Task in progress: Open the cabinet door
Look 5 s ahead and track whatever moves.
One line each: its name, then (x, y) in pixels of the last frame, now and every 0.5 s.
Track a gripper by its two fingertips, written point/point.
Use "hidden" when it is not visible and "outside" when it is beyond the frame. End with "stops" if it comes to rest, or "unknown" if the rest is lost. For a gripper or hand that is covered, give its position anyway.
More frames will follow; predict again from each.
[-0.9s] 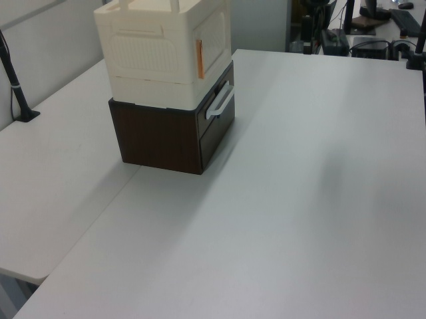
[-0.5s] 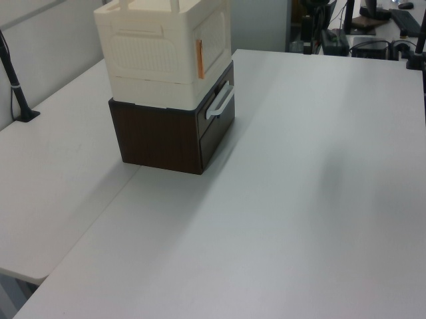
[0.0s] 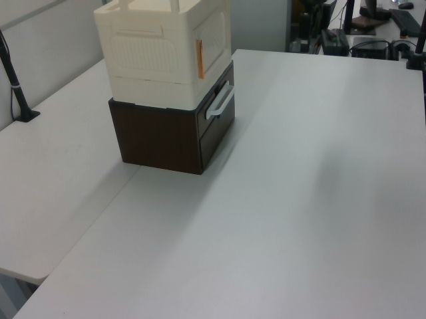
cream cabinet door with orange handle: (211, 43) (211, 43) (211, 43) (211, 43) (211, 43) (211, 43) (211, 43) (211, 43) (211, 43) (214, 44) (234, 43)
gripper: (315, 39)/(307, 53) (287, 37)/(279, 48) (248, 38)/(240, 48) (225, 34)/(215, 45) (216, 45)/(208, 59) (212, 49)/(206, 62) (209, 50)/(202, 59) (206, 51)/(200, 58) (203, 57)/(201, 59) (206, 57)/(204, 59) (249, 53)/(245, 59)

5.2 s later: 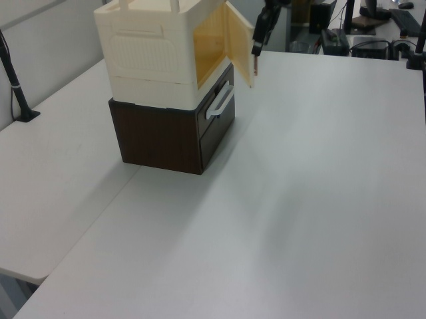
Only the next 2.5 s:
cream cabinet door with orange handle: (240, 43) (252, 41) (259, 38) (263, 35) (270, 23) (271, 30)
gripper: (263, 45)/(256, 55) (281, 14)/(272, 24) (270, 10)/(261, 20) (275, 14)/(264, 24) (287, 31)/(277, 44) (303, 44)/(294, 58)

